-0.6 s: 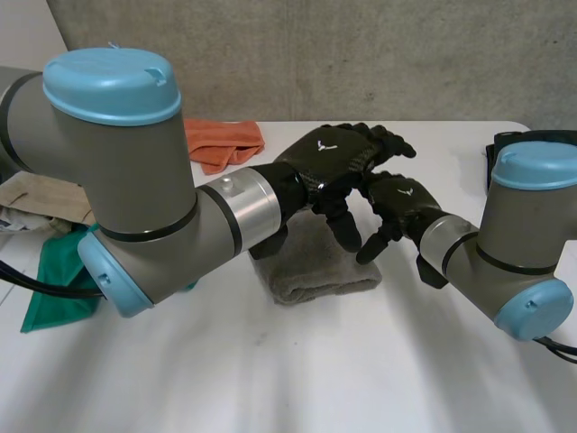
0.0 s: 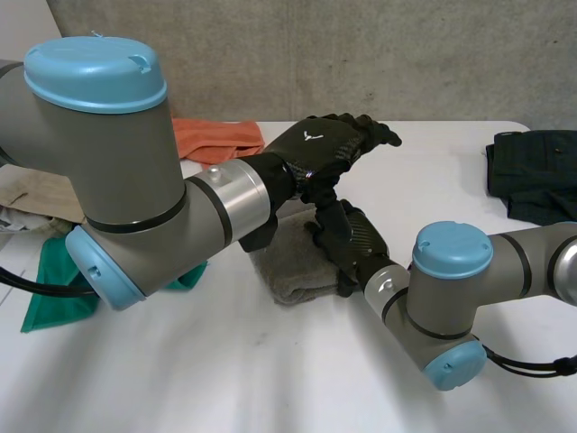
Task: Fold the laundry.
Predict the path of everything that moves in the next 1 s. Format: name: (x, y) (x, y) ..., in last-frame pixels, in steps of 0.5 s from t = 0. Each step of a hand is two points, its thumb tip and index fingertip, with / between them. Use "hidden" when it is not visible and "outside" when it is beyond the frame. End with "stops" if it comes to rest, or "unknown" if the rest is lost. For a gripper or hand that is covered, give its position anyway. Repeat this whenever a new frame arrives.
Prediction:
folded gray towel: (307, 252) (300, 231) (442, 80)
left black-gloved robot hand: (344, 237)/(398, 143) (337, 233)/(389, 137) (335, 168)/(384, 54)
right black-gloved robot hand: (309, 228)/(320, 213) (309, 217)/(313, 199) (455, 69)/(453, 51)

